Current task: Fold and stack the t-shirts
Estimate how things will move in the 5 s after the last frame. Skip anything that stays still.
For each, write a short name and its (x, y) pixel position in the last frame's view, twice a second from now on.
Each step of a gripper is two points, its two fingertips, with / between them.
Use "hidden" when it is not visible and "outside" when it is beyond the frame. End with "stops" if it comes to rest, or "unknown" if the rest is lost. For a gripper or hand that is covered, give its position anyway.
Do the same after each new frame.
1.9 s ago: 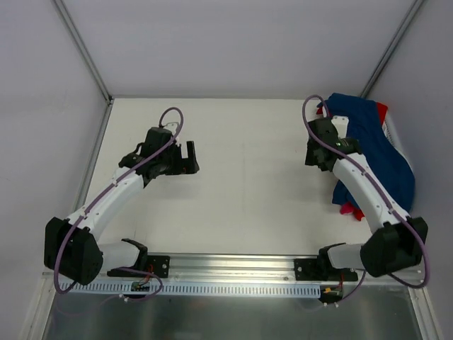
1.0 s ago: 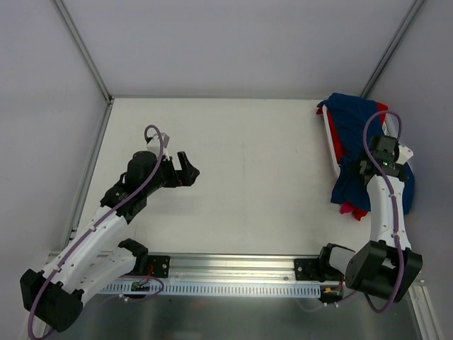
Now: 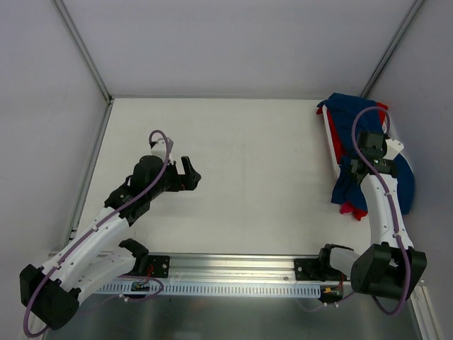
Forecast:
blue t-shirt: (370, 154) (370, 154) (369, 153) (356, 144) (295, 142) (244, 167) (227, 176) (231, 176) (233, 176) (236, 176) (236, 176)
robot's left gripper: (177, 176)/(199, 176) (176, 175)/(199, 175) (176, 176)/(199, 176) (177, 176)/(199, 176) (175, 175)/(198, 175) (165, 175)/(189, 174) (167, 177)/(190, 176) (175, 193)/(191, 187) (197, 176)/(205, 170) (209, 188)/(216, 178) (213, 176)/(219, 168)
robot's right gripper: (359, 175)/(367, 181) (351, 173)/(365, 184) (357, 183)/(357, 183) (356, 139)/(356, 139) (245, 137)/(245, 137) (188, 169)/(188, 169) (198, 163)/(198, 163) (218, 163)/(218, 163) (236, 181)/(236, 181) (239, 199)/(239, 199) (237, 200)/(237, 200)

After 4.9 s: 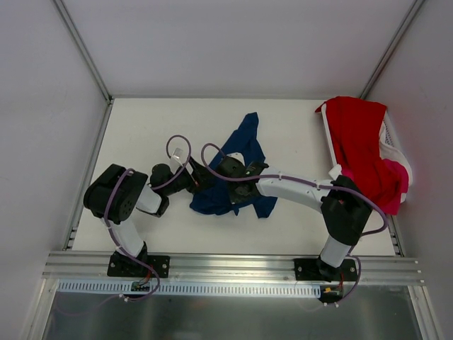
blue t-shirt: (236, 176) (236, 176) (236, 176) (236, 176) (236, 176) (234, 177) (232, 178) (230, 178) (228, 179) (227, 180) (224, 180)
robot's left gripper: (212, 183)/(218, 173) (215, 162)/(223, 159) (218, 178)/(227, 174) (222, 182)/(229, 179) (229, 179)/(229, 179) (220, 174)/(220, 174) (191, 169)/(191, 169) (163, 176)/(163, 176) stops
robot's right gripper: (237, 200)/(237, 200) (238, 199)/(238, 199) (237, 199)/(237, 199) (237, 199)/(237, 199) (237, 200)/(237, 200) (230, 178)/(254, 173) (235, 133)/(259, 133) (220, 141)/(240, 143) (218, 142)/(233, 144) (226, 143)/(226, 143) (233, 139)/(233, 139)

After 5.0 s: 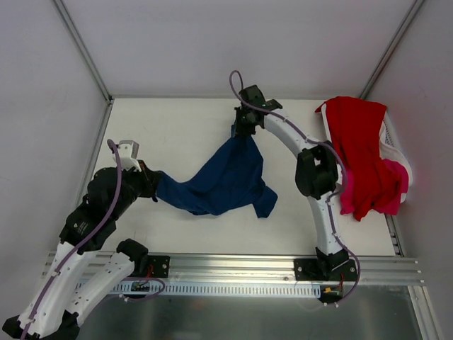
blue t-shirt: (224, 180) (232, 164) (256, 177) (251, 242) (260, 234) (255, 211) (244, 190) (238, 176) (234, 166) stops
robot's left gripper: (161, 174)/(161, 174) (153, 150)/(153, 150) (109, 173)/(109, 173) (91, 202)/(91, 202) (201, 165)/(201, 165) (201, 140)/(201, 140) (191, 118)/(191, 118) (146, 102)/(166, 102) (182, 114)/(206, 113) (206, 207)/(225, 207) (215, 225)/(233, 225)
robot's right gripper: (235, 136)/(235, 136) (281, 93)/(281, 93) (370, 130)/(370, 130) (384, 158)/(384, 158) (312, 154)/(312, 154) (300, 153)/(300, 153) (297, 137)/(297, 137) (299, 124)/(320, 131) (310, 130)/(332, 140) (313, 155)/(337, 165) (308, 166)/(331, 175)

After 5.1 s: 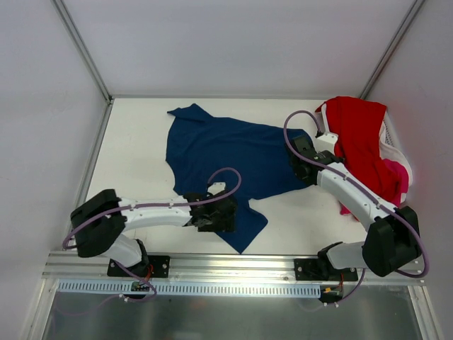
blue t-shirt: (234, 166) (238, 163) (238, 164) (234, 165) (227, 161) (222, 164) (217, 166) stops
robot's left gripper: (214, 230)/(232, 230) (257, 232)/(257, 232) (259, 233)/(259, 233) (219, 223)/(219, 223) (179, 201)/(179, 201) (159, 195)/(159, 195) (152, 194)/(152, 194) stops
robot's right gripper: (307, 169)/(331, 179) (308, 173)/(332, 183) (308, 174)/(332, 184) (302, 175)/(326, 184) (284, 177)/(309, 183) (278, 212)/(303, 217) (274, 200)/(296, 209) (291, 194)/(310, 207) (297, 194)/(315, 210) (295, 189)/(307, 200) (298, 195)/(302, 199)

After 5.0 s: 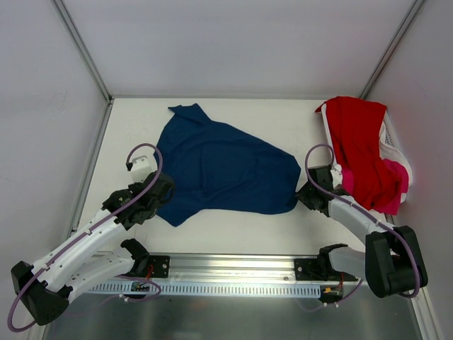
blue t-shirt: (219, 166) (219, 166) (219, 166) (220, 166) (237, 176) (247, 191) stops
robot's left gripper: (153, 197)/(153, 197) (153, 197)/(153, 197) (153, 197)/(153, 197) (155, 180)/(155, 180) (158, 152)/(158, 152) (178, 212)/(194, 212) (185, 241)/(198, 239) (195, 231)/(206, 230) (202, 235)/(202, 235) (213, 224)/(214, 224) (210, 224)/(212, 224)
robot's right gripper: (298, 195)/(302, 199) (296, 193)/(300, 197) (297, 194)/(297, 194) (309, 184)/(309, 184) (343, 161)/(343, 161) (334, 174)/(334, 174) (330, 177)/(330, 177) (329, 178)/(329, 178) (326, 179)/(326, 179) stops

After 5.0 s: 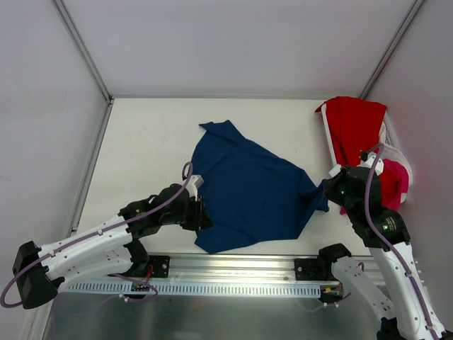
blue t-shirt: (248, 194) (248, 194) (248, 194) (248, 194) (248, 194) (249, 191) (255, 173) (242, 193) (233, 227) (237, 224) (241, 209)
robot's left gripper: (210, 224)/(212, 224) (192, 242)/(202, 242) (194, 239)/(201, 239) (196, 240)/(201, 239) (199, 241)/(200, 241) (205, 233)/(205, 233) (195, 163)/(195, 163) (129, 144)/(129, 144) (86, 162)/(86, 162) (192, 137)/(192, 137) (190, 130)/(190, 130)
robot's right gripper: (325, 182)/(325, 182) (325, 184)/(325, 184) (324, 185)/(324, 185) (323, 184)/(323, 184) (323, 184)/(323, 184) (325, 183)/(325, 183) (343, 158)/(343, 158) (374, 158)/(374, 158) (388, 171)/(388, 171) (336, 147)/(336, 147) (319, 139)/(319, 139)

